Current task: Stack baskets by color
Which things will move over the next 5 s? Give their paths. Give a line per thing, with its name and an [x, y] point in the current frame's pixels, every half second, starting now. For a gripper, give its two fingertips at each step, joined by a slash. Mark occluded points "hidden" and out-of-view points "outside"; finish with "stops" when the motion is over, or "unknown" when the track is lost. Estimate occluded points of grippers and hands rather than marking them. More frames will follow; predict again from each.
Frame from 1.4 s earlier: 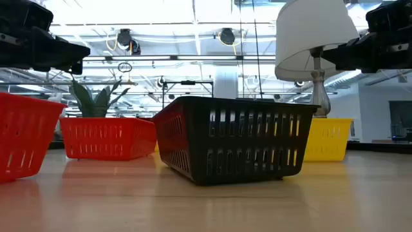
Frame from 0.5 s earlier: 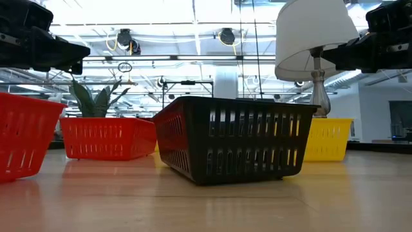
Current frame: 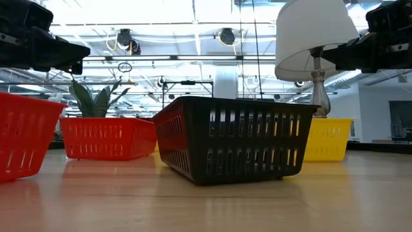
robot's left gripper: [87, 52]/[85, 52] [87, 52]/[85, 52] [87, 52]/[85, 52] [87, 52]/[85, 52] [88, 51]/[86, 51] [88, 44]/[86, 43] [88, 44]/[86, 43] [88, 44]/[86, 43] [88, 44]/[86, 43] outside outside
robot's right gripper: [322, 67]/[322, 67] [322, 67]/[322, 67] [322, 67]/[322, 67] [323, 67]/[323, 67] [323, 48]/[323, 48] [320, 21]/[320, 21] outside outside outside outside outside

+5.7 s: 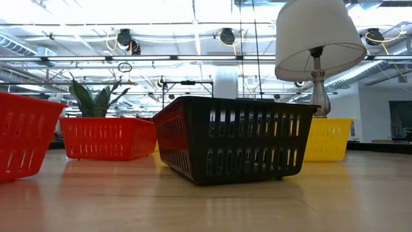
black plastic basket: hidden hidden hidden hidden hidden hidden hidden hidden hidden [208, 74] [214, 50]
robot's right gripper: outside outside [232, 14]/[232, 14] [223, 26]/[223, 26] [212, 76]/[213, 77] [208, 116]/[210, 113] [213, 125]/[214, 122] [224, 141]/[225, 138] [220, 126]/[220, 125] [228, 55]/[228, 55] [254, 48]/[253, 48]

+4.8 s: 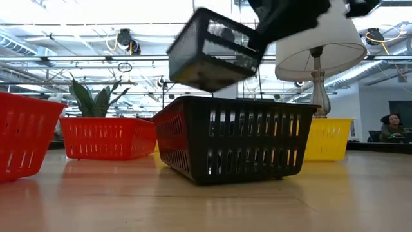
black plastic basket: [215, 51] [213, 48] [211, 45] [206, 47] [197, 56] [196, 59] [199, 57] [202, 55] [203, 55] stops
robot's left gripper: outside outside [187, 25]/[169, 21] [174, 40]/[173, 40] [174, 44]/[173, 44] [183, 55]/[182, 55] [198, 44]/[198, 44] [199, 45]/[199, 45] [203, 38]/[203, 39] [205, 35]/[204, 36] [210, 25]/[210, 26]
robot's right gripper: [252, 53]/[251, 53] [254, 48]/[254, 48] [254, 48]/[253, 48] [254, 49]/[253, 49] [254, 48]/[243, 46] [234, 7]/[229, 16] [220, 12]/[225, 17] [219, 31]/[223, 32] [222, 37]/[226, 36] [225, 40]/[226, 40] [227, 42]/[227, 42]

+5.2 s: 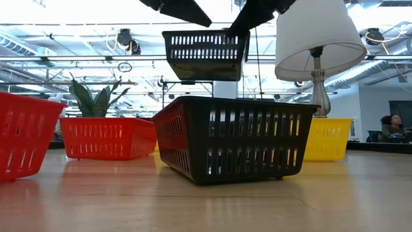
black plastic basket: [206, 55] [208, 58] [209, 55] [204, 57] [197, 68] [197, 75] [201, 75] [203, 80] [205, 90] hidden hidden
robot's left gripper: [209, 21]/[209, 22] outside outside outside outside outside outside outside outside outside outside
robot's right gripper: [227, 42]/[227, 42] [230, 44]/[230, 44] [232, 41]/[232, 41] [229, 41]/[229, 41] [212, 55]/[212, 55] [211, 66]/[211, 66] [216, 67]/[216, 67] [217, 72]/[217, 72] [219, 91]/[219, 90] [219, 101]/[219, 101] [220, 111]/[220, 111]

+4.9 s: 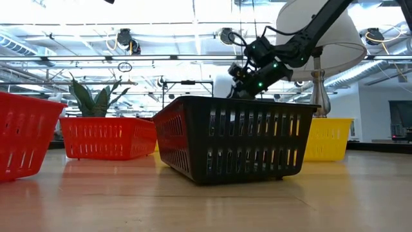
robot's left gripper: outside outside outside outside outside outside outside [151, 24]/[150, 24] [149, 73]/[148, 73] [128, 109]/[123, 112] [126, 125]/[122, 128]
robot's right gripper: [220, 108]/[220, 108] [221, 112]/[221, 112] [220, 114]/[220, 114] [220, 120]/[220, 118] [217, 117]/[218, 114] [218, 78]/[218, 78] [251, 50]/[250, 53] [263, 51]/[260, 53] [265, 54]/[261, 56] [269, 59]/[265, 60] [269, 59]/[265, 61]

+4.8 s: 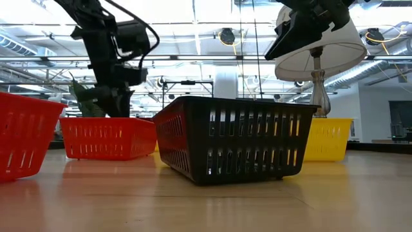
yellow plastic basket: [156, 136] [156, 136] [156, 136] [156, 135] [159, 117] [181, 85] [197, 75] [206, 73] [211, 71] [216, 70] [226, 65]
robot's left gripper: [127, 121]/[121, 124] [129, 126]/[125, 129] [130, 132]/[126, 134] [132, 130]/[131, 131] [136, 105]/[136, 105] [160, 78]/[159, 78] [171, 67]/[171, 67] [180, 70]/[180, 71] [183, 67]/[182, 68] [184, 66]/[183, 66] [199, 45]/[195, 52]
robot's right gripper: [269, 59]/[265, 60] [270, 60]/[265, 61] [270, 60]/[266, 61] [270, 60]/[266, 61] [257, 49]/[255, 51] [238, 46]/[236, 47] [229, 28]/[226, 29] [231, 27]/[227, 31] [230, 51]/[225, 50] [228, 64]/[225, 62] [228, 66]/[228, 65]

